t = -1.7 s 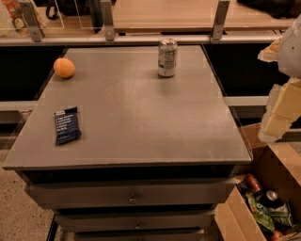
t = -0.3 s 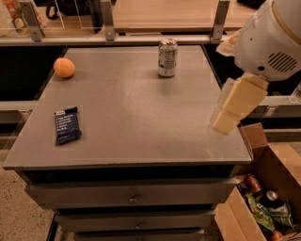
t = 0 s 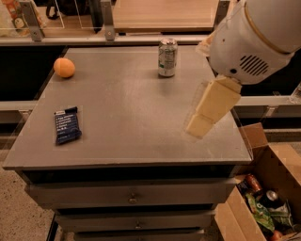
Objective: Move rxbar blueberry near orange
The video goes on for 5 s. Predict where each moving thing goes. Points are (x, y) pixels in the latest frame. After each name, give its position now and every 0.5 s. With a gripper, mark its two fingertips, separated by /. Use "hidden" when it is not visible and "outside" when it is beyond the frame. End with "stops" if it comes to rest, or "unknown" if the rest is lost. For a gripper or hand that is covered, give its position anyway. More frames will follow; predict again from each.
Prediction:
robot gripper: (189, 137)/(198, 48) (165, 142)/(176, 50) (142, 144)/(160, 55) (111, 141)/(128, 64) (90, 141)/(107, 72) (75, 141)/(93, 80) (63, 142)/(83, 87) (54, 144)/(75, 93) (53, 145)/(74, 96) (53, 146)/(73, 99) (54, 146)/(73, 102)

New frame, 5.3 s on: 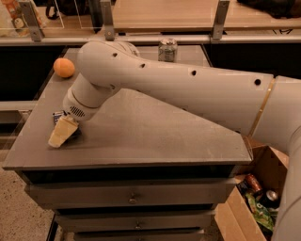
dark blue rxbar blueberry bar: (67, 126) (66, 125) (65, 124) (64, 122) (63, 116) (66, 101) (75, 88) (82, 77) (87, 72) stops
robot gripper: (54, 145)/(72, 105) (55, 141)/(70, 110) (57, 137)/(67, 116) (57, 134)/(67, 115) (56, 129)/(65, 110) (60, 111)/(68, 95) (70, 88)/(76, 82) (77, 75)/(83, 71) (81, 68)/(87, 65) (82, 68)/(87, 65) (81, 70)/(87, 65)

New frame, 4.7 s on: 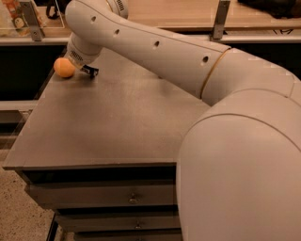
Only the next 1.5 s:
dark blue rxbar blueberry bar: (88, 70) (89, 71) (88, 74) (87, 77)
robot gripper: (82, 69)/(87, 65) (81, 71)/(87, 65) (73, 76)/(88, 61) (62, 84)/(88, 55)

